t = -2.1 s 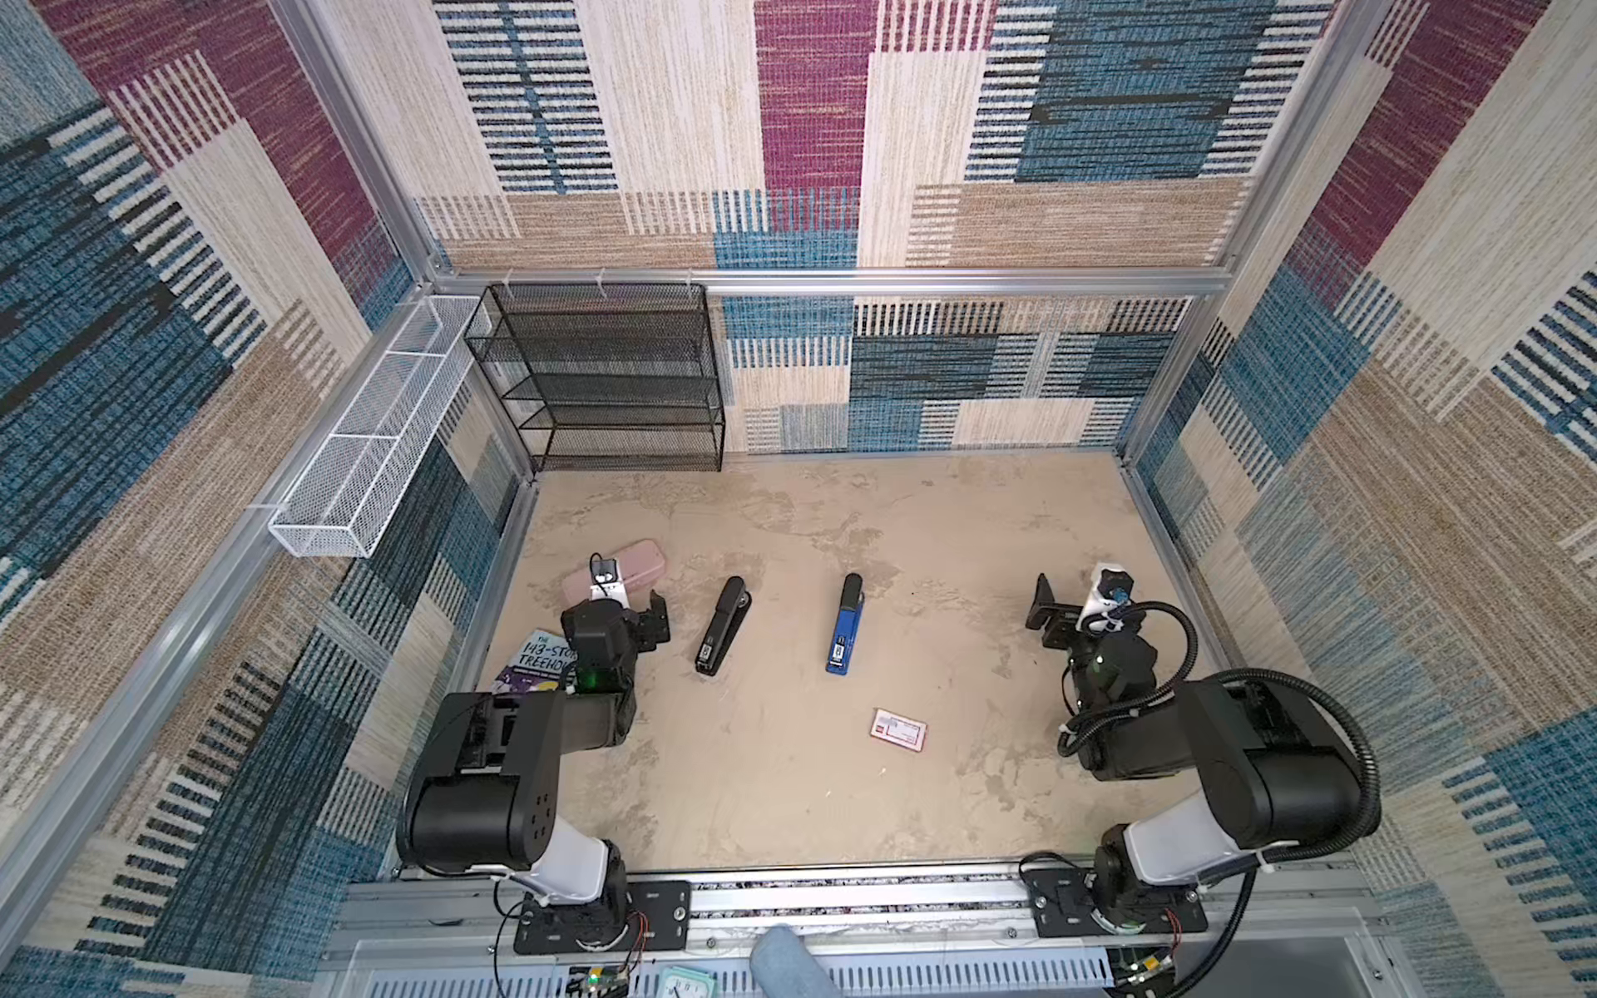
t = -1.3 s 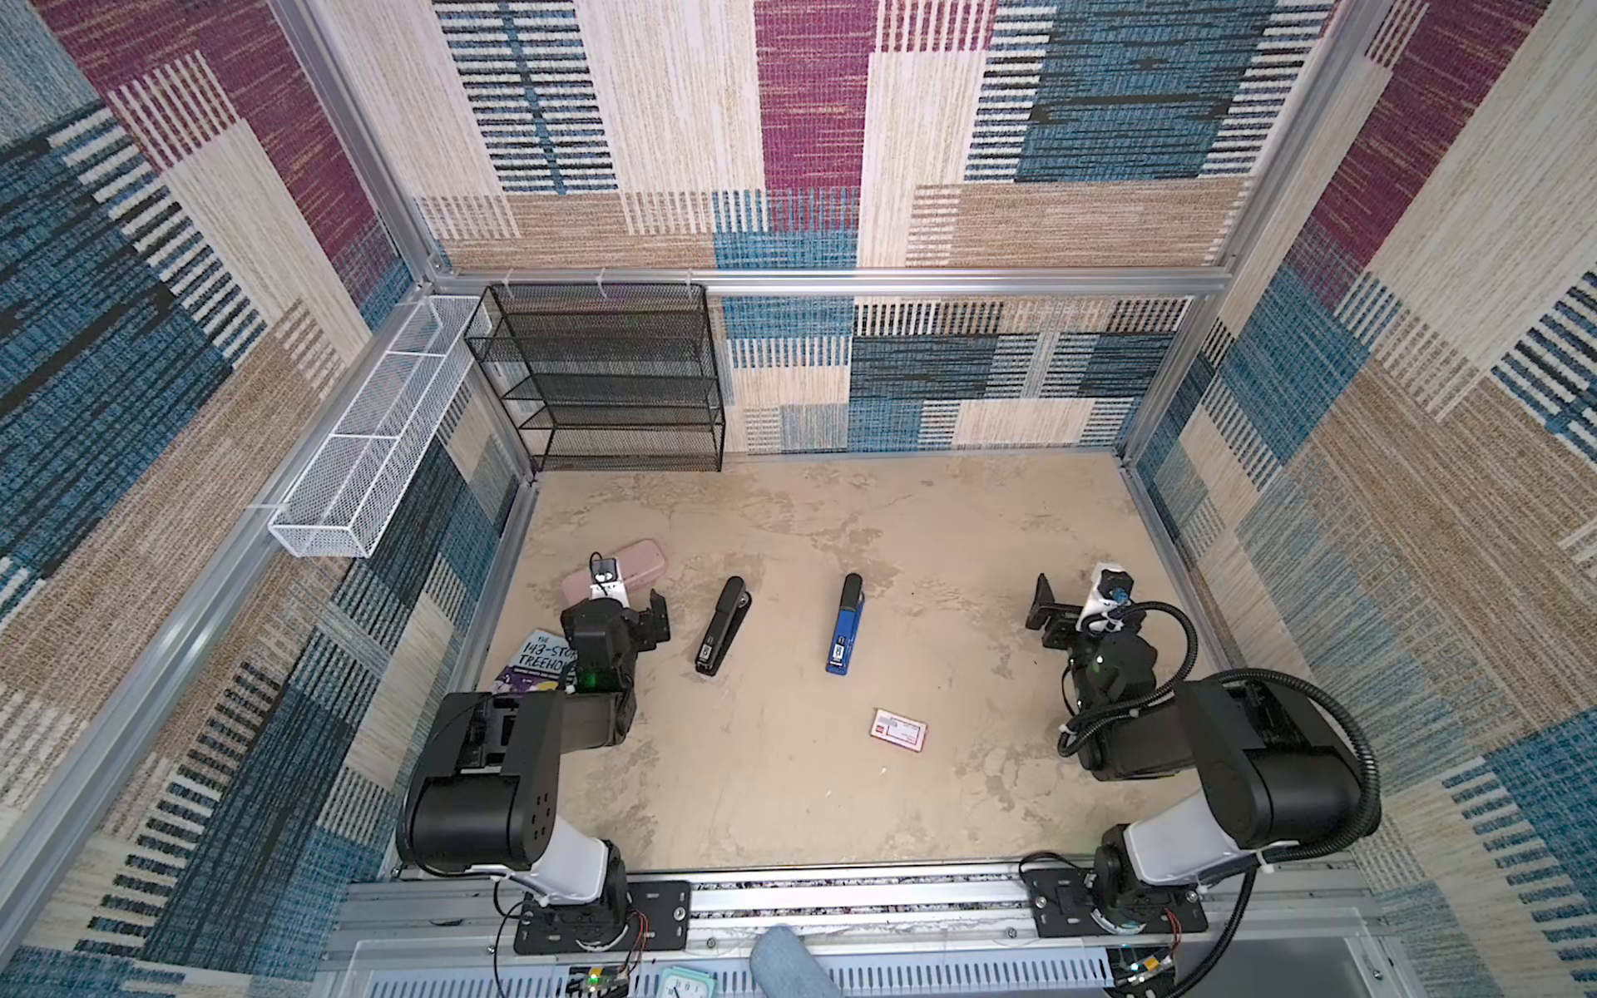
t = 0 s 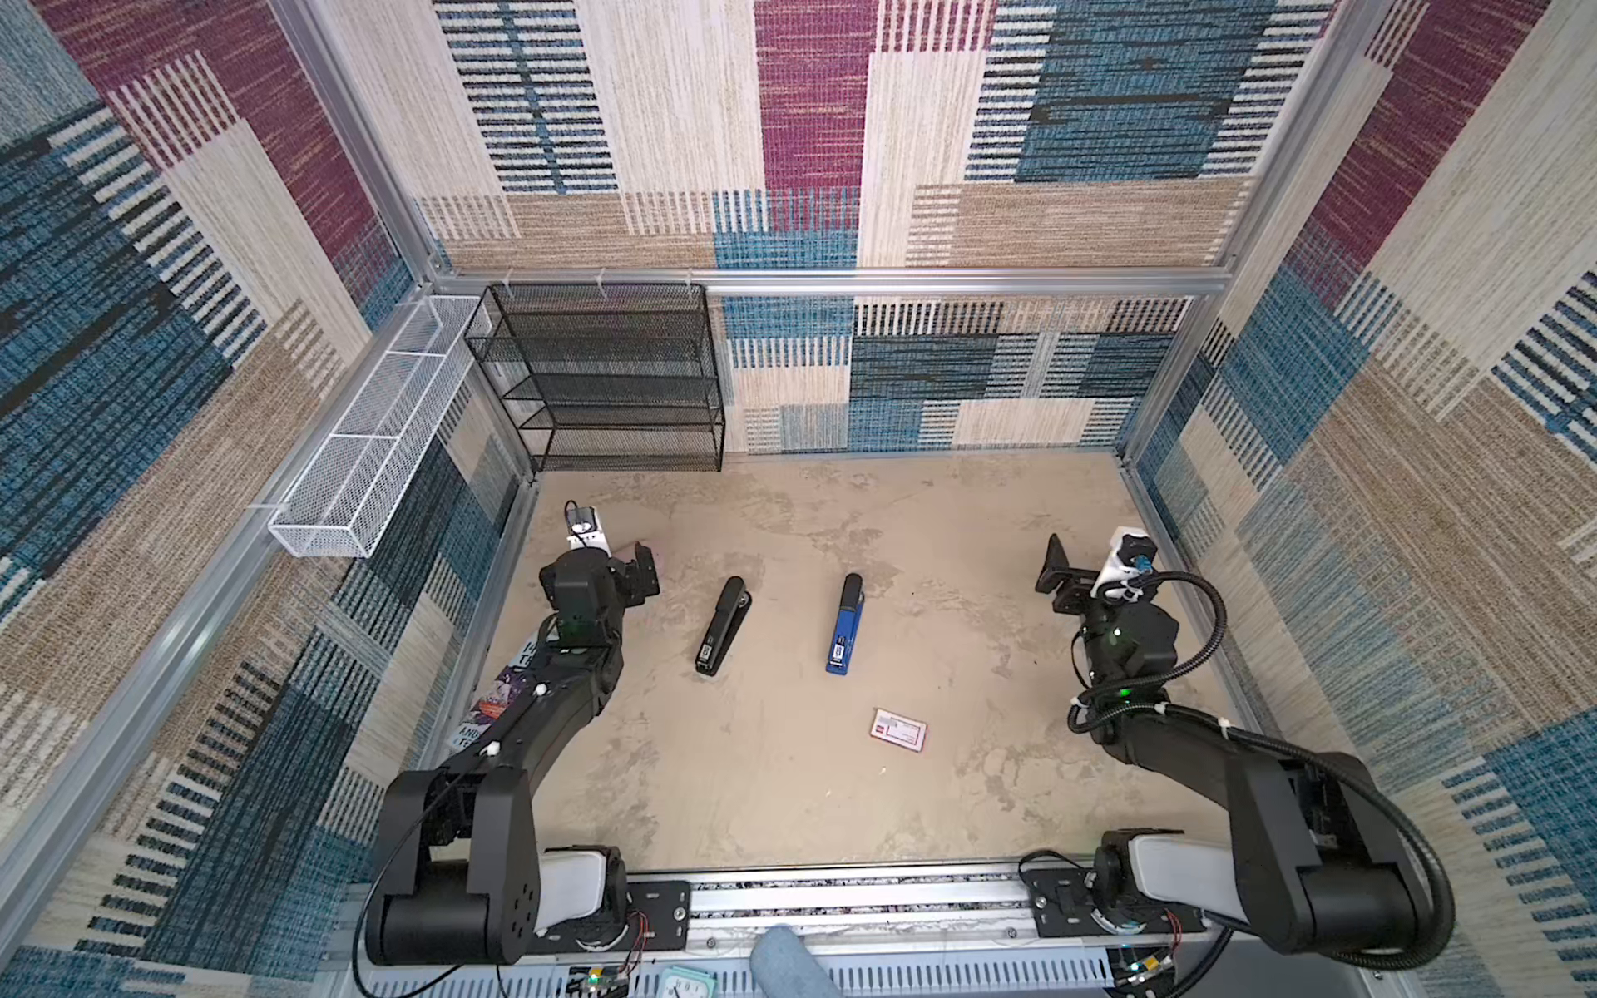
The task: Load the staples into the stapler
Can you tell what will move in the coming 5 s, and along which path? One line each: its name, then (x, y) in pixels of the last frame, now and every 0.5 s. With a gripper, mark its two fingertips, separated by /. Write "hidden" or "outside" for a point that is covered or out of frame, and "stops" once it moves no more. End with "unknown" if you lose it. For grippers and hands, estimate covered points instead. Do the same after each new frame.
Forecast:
blue stapler: (846, 624) (846, 624) (846, 624) (846, 624) (848, 624) (864, 627) (877, 630) stops
robot's left gripper: (572, 560)/(637, 548) (674, 563)/(707, 544) (814, 579)/(848, 576) (840, 593)/(871, 597) (850, 596)/(865, 599) (869, 589)/(885, 594) (885, 595)/(901, 601) (888, 595)/(904, 602) (886, 596)/(902, 603) (888, 594)/(905, 600) (870, 595)/(887, 601)
robot's right gripper: (1056, 537)/(1124, 546) (1027, 532)/(1055, 542) (971, 583)/(997, 593) (961, 596)/(986, 606) (952, 607)/(974, 617) (926, 603)/(936, 610) (911, 588)/(917, 596) (906, 591)/(911, 598) (909, 597)/(914, 604) (903, 601)/(906, 607) (902, 593)/(903, 595)

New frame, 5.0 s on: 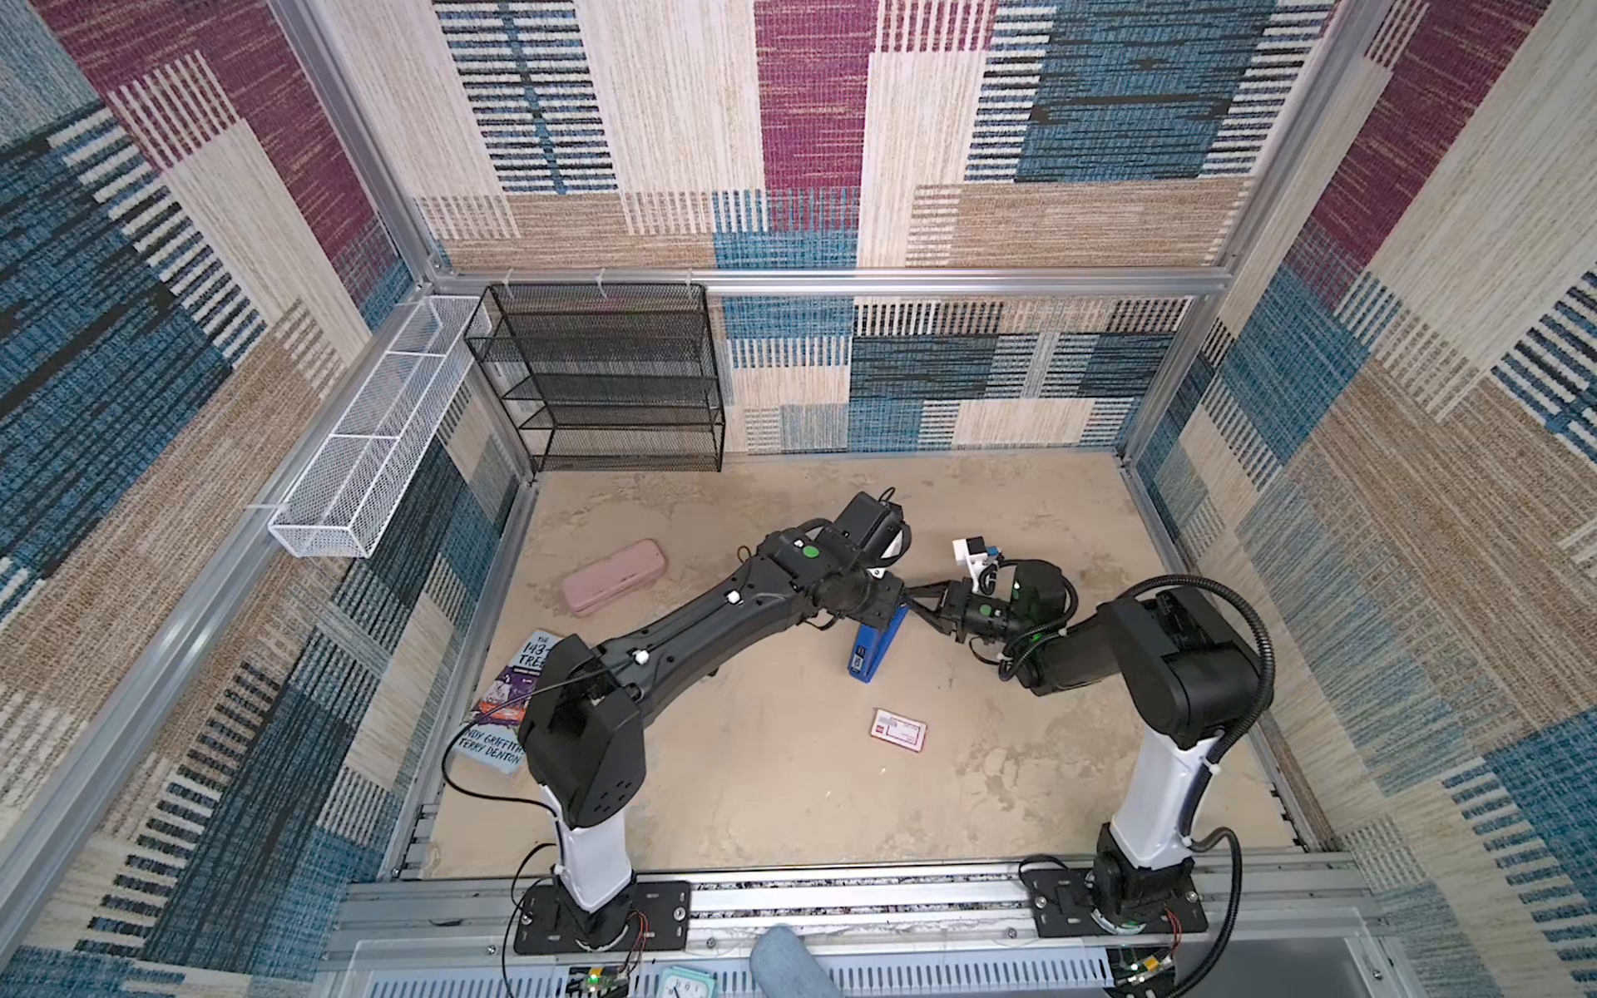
blue stapler: (876, 634) (878, 624) (879, 625) (880, 626) (867, 624) (845, 621) (843, 621) (843, 624) (848, 635) (861, 651) (862, 644)
robot's left gripper: (870, 595)/(887, 601) (846, 603)/(863, 610) (830, 634)/(846, 641) (819, 662)/(834, 670) (815, 673)/(830, 682) (796, 680)/(811, 688) (775, 686)/(806, 699) (761, 690)/(794, 700) (751, 688)/(785, 698) (751, 674)/(788, 684) (750, 671)/(788, 680)
robot's right gripper: (902, 593)/(903, 595) (911, 581)/(911, 583) (920, 583)/(921, 585) (925, 581)/(926, 583) (928, 576)/(929, 579) (940, 567)/(943, 575) (906, 533)/(925, 542) (836, 542)/(861, 542) (855, 574)/(882, 572) (867, 637)/(893, 634) (842, 657)/(868, 645)

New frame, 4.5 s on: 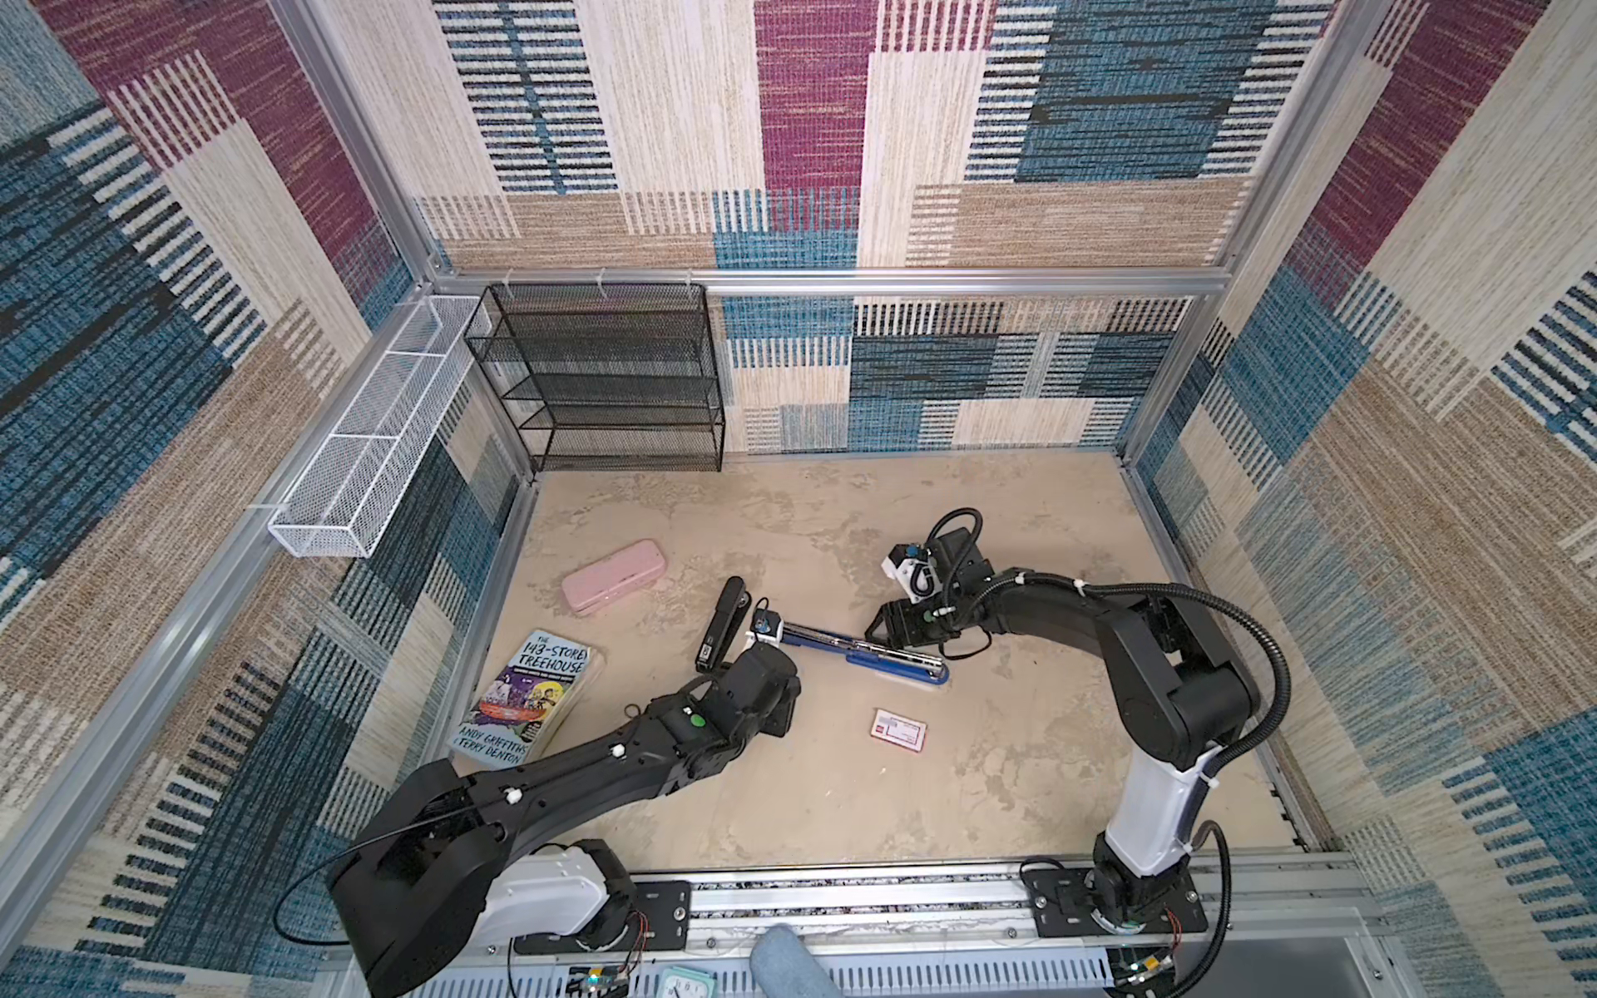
blue stapler: (861, 651) (862, 644) (876, 631) (926, 601) stops
black stapler: (724, 626) (724, 626) (724, 626) (724, 626) hidden (728, 626) (745, 625) (752, 626) (757, 623) (775, 630) (797, 641)
robot's left gripper: (751, 674)/(788, 684) (750, 671)/(788, 680) (748, 670)/(786, 679) (729, 653)/(770, 658) (704, 625)/(748, 622) (716, 604)/(754, 604) (744, 609)/(763, 610) (746, 599)/(771, 600) (753, 595)/(769, 596) (777, 596)/(794, 599) (798, 603)/(815, 607)
robot's right gripper: (866, 637)/(893, 634) (842, 658)/(868, 645) (856, 631)/(876, 621) (915, 585)/(936, 585) (913, 570)/(947, 572) (877, 605)/(907, 605) (858, 624)/(884, 624) (852, 626)/(877, 627) (847, 629)/(870, 631) (829, 607)/(843, 611) (826, 596)/(835, 603)

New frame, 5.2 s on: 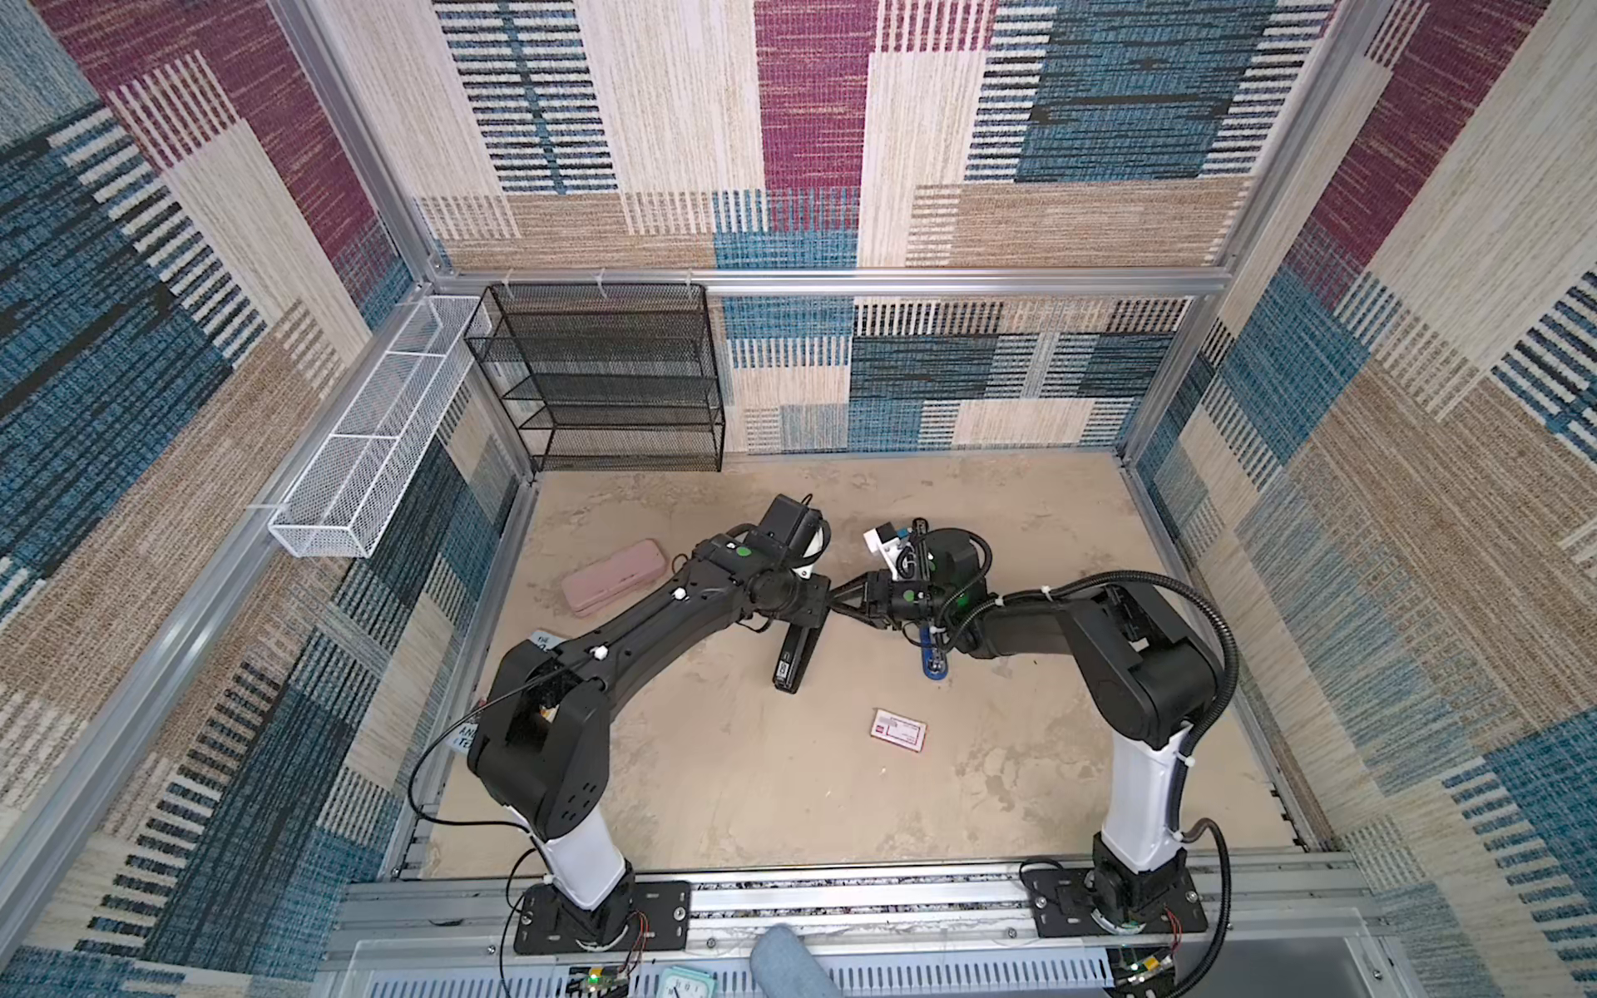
robot's left gripper: (803, 603)/(820, 606) (809, 600)/(825, 605) (800, 595)/(817, 599) (777, 618)/(795, 622) (768, 658)/(785, 662) (762, 683)/(779, 687) (761, 696)/(778, 698) (762, 710)/(781, 712) (740, 731)/(765, 731) (742, 712)/(771, 713) (802, 705)/(829, 711)
robot's right gripper: (824, 598)/(830, 604) (824, 594)/(825, 595) (838, 588)/(839, 590) (850, 583)/(851, 585) (855, 583)/(856, 586) (852, 580)/(853, 582) (852, 579)/(853, 581) (851, 577)/(852, 579) (864, 550)/(870, 560) (872, 524)/(886, 535) (850, 505)/(869, 513)

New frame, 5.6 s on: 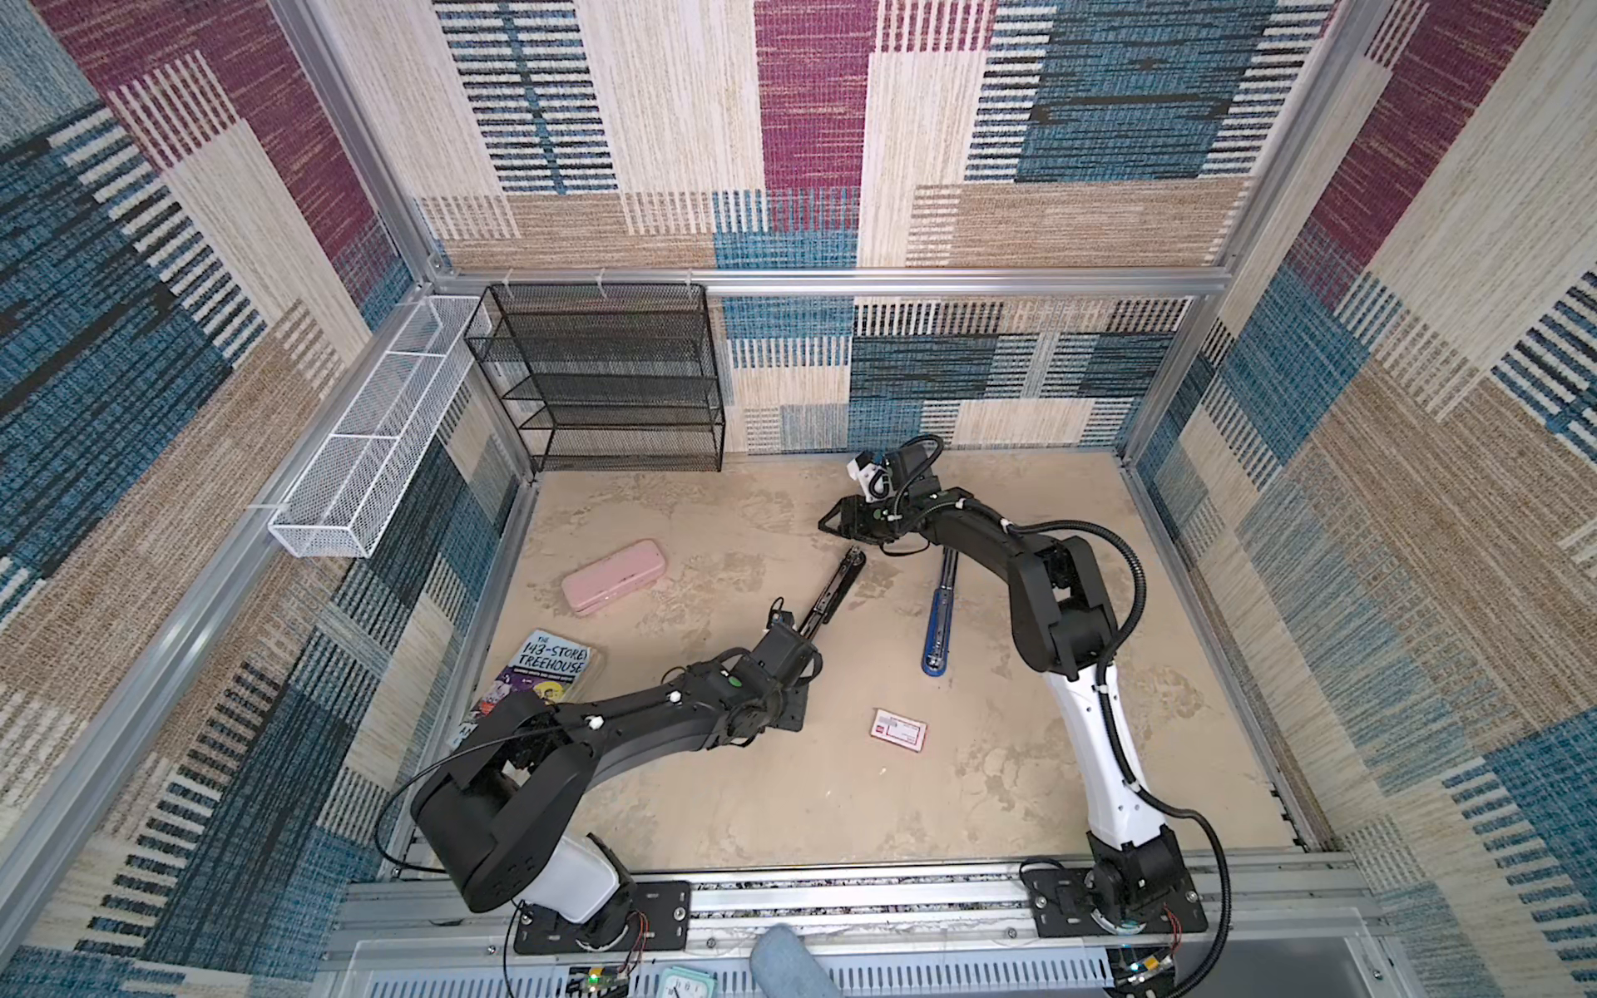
black stapler: (818, 619) (821, 621) (825, 627) (823, 639) (821, 655) (821, 664) (833, 649) (835, 618) (831, 593) stops
robot's left gripper: (769, 693)/(794, 697) (736, 669)/(761, 672) (726, 645)/(756, 648) (716, 638)/(749, 641) (743, 662)/(778, 660) (792, 660)/(826, 654) (817, 645)/(847, 639) (830, 605)/(849, 607) (825, 572)/(842, 575) (803, 564)/(834, 569) (793, 670)/(823, 676)
robot's right gripper: (820, 525)/(838, 529) (849, 571)/(868, 573) (861, 601)/(882, 602) (862, 623)/(880, 623) (847, 659)/(858, 658) (880, 640)/(902, 642) (897, 645)/(920, 648) (922, 629)/(946, 634) (931, 622)/(957, 628) (932, 623)/(957, 628) (912, 700)/(936, 701)

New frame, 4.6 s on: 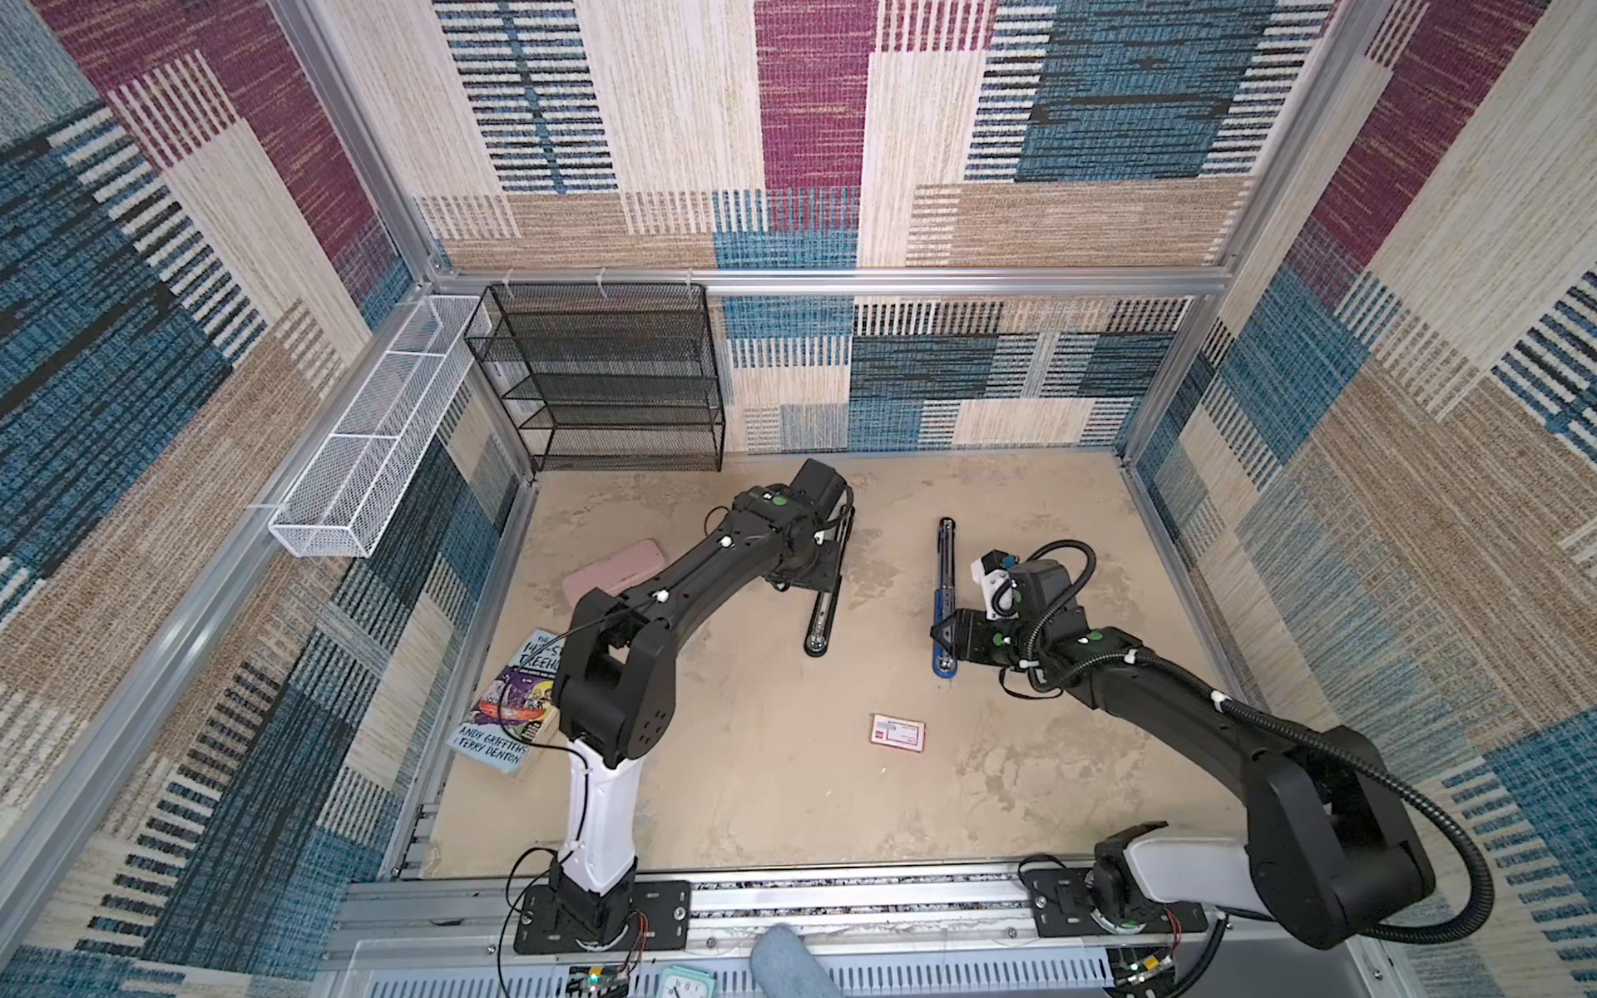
red and white staple box: (898, 734) (898, 734) (873, 744) (871, 744) (862, 742) (852, 741) (833, 729) stops
robot's left gripper: (796, 575)/(828, 580) (791, 691)/(821, 696) (795, 716)/(823, 719) (807, 739)/(834, 741) (828, 745)/(845, 747) (831, 743)/(832, 743) (812, 729)/(813, 729) stops
robot's right gripper: (931, 633)/(955, 637) (911, 713)/(934, 714) (872, 722)/(891, 722) (886, 733)/(906, 733) (875, 754)/(886, 753) (868, 746)/(880, 745) (857, 724)/(870, 723) (856, 722)/(864, 721) (861, 714)/(877, 712) (838, 723)/(859, 719) (849, 723)/(859, 721)

